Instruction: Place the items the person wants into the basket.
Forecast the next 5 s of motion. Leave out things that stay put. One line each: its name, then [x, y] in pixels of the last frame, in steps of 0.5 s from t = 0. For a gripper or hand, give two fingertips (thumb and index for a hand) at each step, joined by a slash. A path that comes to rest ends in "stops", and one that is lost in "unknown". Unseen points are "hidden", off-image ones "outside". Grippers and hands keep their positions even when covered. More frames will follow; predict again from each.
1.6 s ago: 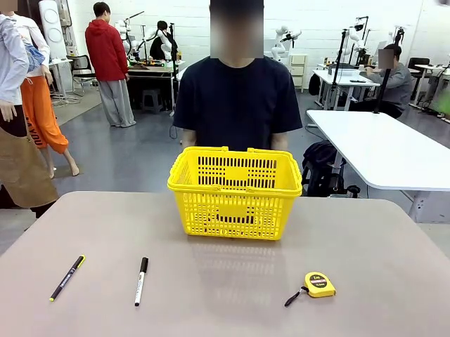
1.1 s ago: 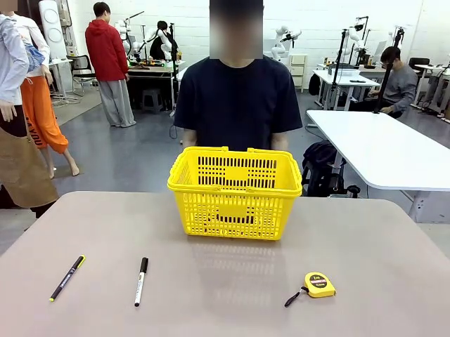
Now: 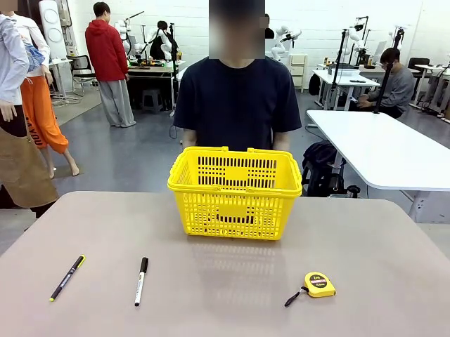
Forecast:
person's hand: outside outside outside outside outside [295, 125]/[300, 131] [317, 138]/[328, 148] [314, 217]/[323, 240] [310, 211]/[320, 232] stops
robot's right gripper: outside outside outside outside outside outside outside outside outside outside [374, 199]/[352, 208]

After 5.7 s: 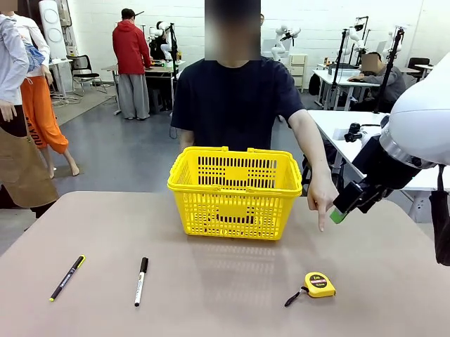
yellow tape measure: [319, 285] [319, 285] [319, 285] [319, 285] [319, 285] [319, 285] [319, 285] [318, 286] [315, 267] [302, 204] [260, 141]
person's hand: [311, 209]/[322, 230] [311, 210]/[322, 231] [311, 211]/[322, 232] [311, 212]/[322, 232] [317, 201]/[328, 216] [322, 190]/[333, 198] outside outside outside outside outside
robot's right gripper: [360, 212]/[334, 220] [359, 211]/[333, 220] [354, 240]/[324, 252] [339, 251]/[309, 261] [339, 279]/[309, 288] [336, 285]/[306, 295] [334, 289]/[305, 299] [327, 289]/[308, 297] [322, 273]/[303, 282] [326, 211]/[305, 225] [268, 137]/[250, 149]

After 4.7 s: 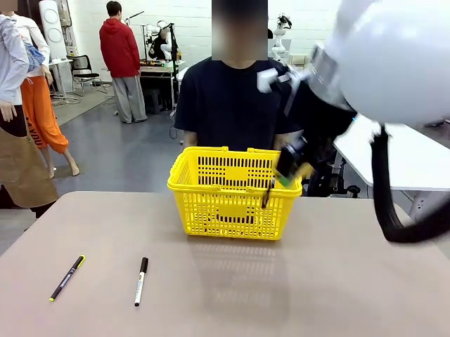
yellow tape measure: [295, 171] [249, 132] [249, 138] [251, 145] [256, 151] [261, 166] [264, 184] [259, 201] [256, 220] stops
robot's right gripper: [305, 172]/[284, 185] [259, 129]/[242, 141] [261, 143]/[247, 152] [259, 144]/[244, 152] [263, 149]/[248, 157] [275, 171]/[261, 179] [271, 185]/[258, 192] [266, 188]/[253, 196] [266, 179]/[249, 190] [302, 159]/[286, 172] [377, 185]/[362, 202]

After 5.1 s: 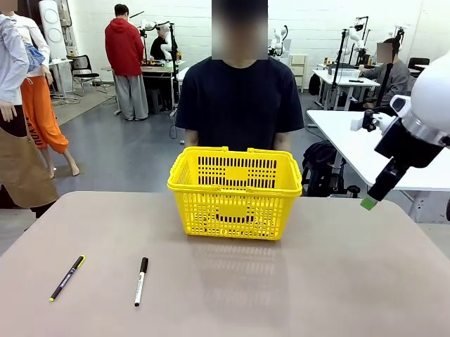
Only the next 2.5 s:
robot's right gripper: [378, 191]/[365, 208] [376, 193]/[363, 210] [447, 152]/outside outside outside outside

